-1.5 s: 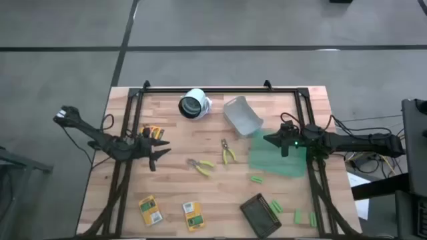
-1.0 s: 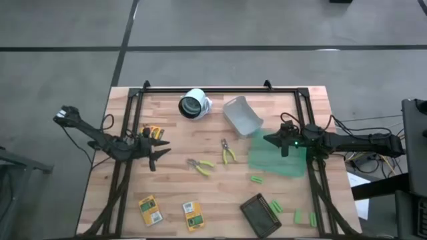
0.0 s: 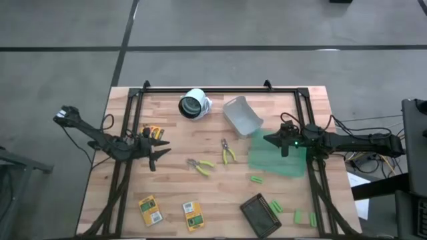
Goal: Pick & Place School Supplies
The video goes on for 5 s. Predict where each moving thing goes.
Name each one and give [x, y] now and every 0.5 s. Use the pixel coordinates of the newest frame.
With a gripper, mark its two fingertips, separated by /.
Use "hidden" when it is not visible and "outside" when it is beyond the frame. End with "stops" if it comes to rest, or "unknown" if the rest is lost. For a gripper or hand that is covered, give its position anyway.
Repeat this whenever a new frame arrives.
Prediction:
robot's left gripper: [170, 144]/[171, 150] [170, 144]/[171, 150] [170, 144]/[171, 150] [170, 144]/[171, 150] [170, 144]/[171, 150] [170, 144]/[171, 150] [170, 144]/[171, 150] [170, 144]/[171, 150] [170, 144]/[171, 150] [171, 154]/[171, 159] [170, 149]/[170, 156]

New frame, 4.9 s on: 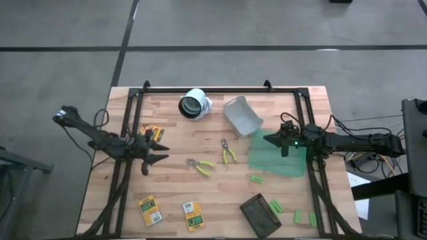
robot's left gripper: [171, 151]/[171, 157] [166, 146]/[165, 153] [154, 152]/[154, 157] [150, 174]/[150, 179] [148, 176]/[148, 181] [145, 177]/[146, 183] [146, 179]/[148, 185] [145, 182]/[148, 189] [146, 190]/[148, 197] [147, 192]/[149, 199] [147, 198]/[148, 204]

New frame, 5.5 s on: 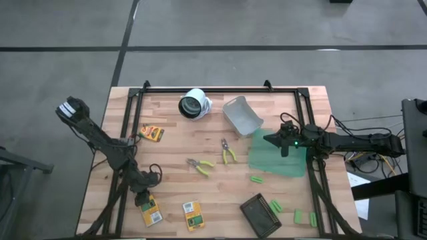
yellow crayon box: [150, 211] [150, 211] [157, 212] [173, 203] [184, 183] [195, 163] [205, 147] [214, 135] [212, 135] [213, 130] [214, 129]
robot's left gripper: [147, 198]/[148, 201] [148, 200]/[148, 200] [152, 202]/[152, 202] [163, 197]/[163, 197] [170, 181]/[170, 181] [180, 156]/[180, 156] [196, 144]/[196, 144] [203, 131]/[203, 132] [204, 126]/[204, 126] [203, 122]/[203, 122] [203, 122]/[203, 122]
robot's right gripper: [263, 138]/[263, 138] [263, 138]/[263, 138] [263, 138]/[263, 138] [263, 138]/[263, 138] [263, 138]/[263, 138] [263, 138]/[263, 138] [263, 138]/[263, 138] [263, 138]/[263, 138] [263, 133]/[263, 133] [265, 127]/[265, 127] [269, 122]/[269, 122]

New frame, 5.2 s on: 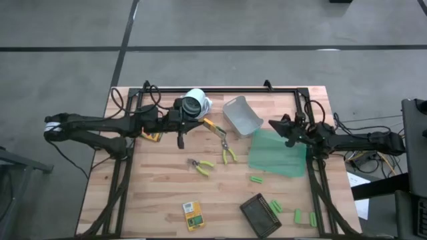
robot's right gripper: [268, 121]/[268, 121] [265, 115]/[265, 114] [262, 116]/[262, 115] [262, 116]/[262, 115] [261, 117]/[262, 116] [261, 118]/[262, 116] [261, 118]/[262, 116] [261, 118]/[262, 116] [261, 118]/[262, 116] [258, 116]/[261, 111] [239, 116]/[242, 109]

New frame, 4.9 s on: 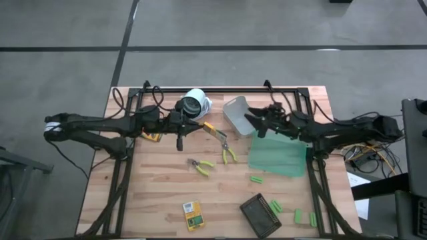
yellow crayon box: [214, 131] [214, 126] stops
robot's left gripper: [203, 125]/[203, 126] [203, 120]/[203, 121] stops
robot's right gripper: [244, 115]/[247, 109] [231, 119]/[233, 111] [231, 124]/[233, 114] [232, 130]/[236, 119] [229, 132]/[233, 122] [224, 127]/[229, 118] [224, 126]/[229, 117] [223, 128]/[227, 119] [222, 126]/[224, 120] [222, 126]/[223, 124] [222, 126]/[223, 124]

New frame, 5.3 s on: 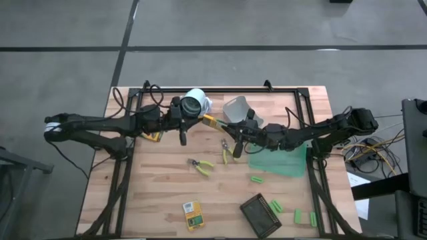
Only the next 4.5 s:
yellow crayon box: [214, 123] [214, 123] [216, 123] [231, 121] [254, 133] [264, 145] [265, 151] [264, 153] stops
robot's left gripper: [202, 116]/[202, 118] [201, 114]/[203, 120] [198, 110]/[201, 119] [192, 108]/[195, 116] [196, 110]/[199, 118] stops
robot's right gripper: [222, 126]/[223, 125] [222, 126]/[223, 125] [223, 125]/[223, 124] [239, 123]/[239, 122] [267, 130]/[268, 130] [272, 144]/[273, 144] [270, 148]/[271, 148] [270, 149]/[274, 149] [267, 149]/[271, 148] [251, 144]/[253, 142]

